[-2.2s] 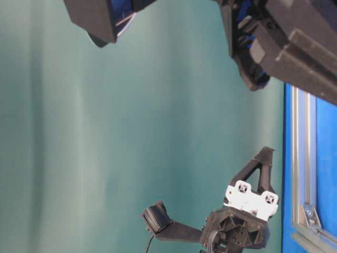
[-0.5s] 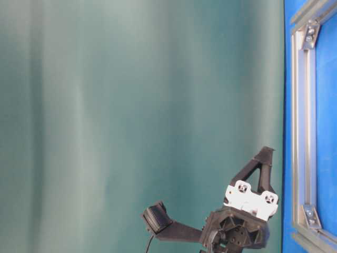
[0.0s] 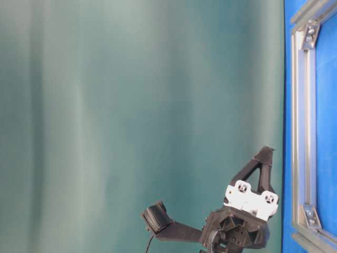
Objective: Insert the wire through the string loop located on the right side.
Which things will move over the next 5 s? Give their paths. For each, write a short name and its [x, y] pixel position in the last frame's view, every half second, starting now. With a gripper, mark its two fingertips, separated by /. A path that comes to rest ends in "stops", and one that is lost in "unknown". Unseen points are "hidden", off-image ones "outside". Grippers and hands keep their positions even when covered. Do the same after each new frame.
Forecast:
left gripper: [271, 149]/[268, 148] [271, 148]/[268, 147] [271, 148]/[268, 147] [271, 148]/[268, 147] [271, 148]/[268, 147] [270, 147]/[267, 146] [269, 147]/[267, 146] [269, 147]/[266, 145] [269, 146]/[266, 145] [274, 143]/[271, 142] [300, 128]/[296, 127]

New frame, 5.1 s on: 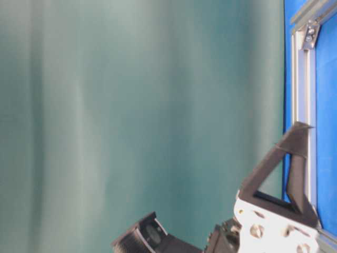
left gripper: [305, 125]/[301, 123] [310, 100]/[306, 98] [313, 57]/[309, 56] [315, 10]/[311, 10] outside outside outside outside outside outside outside

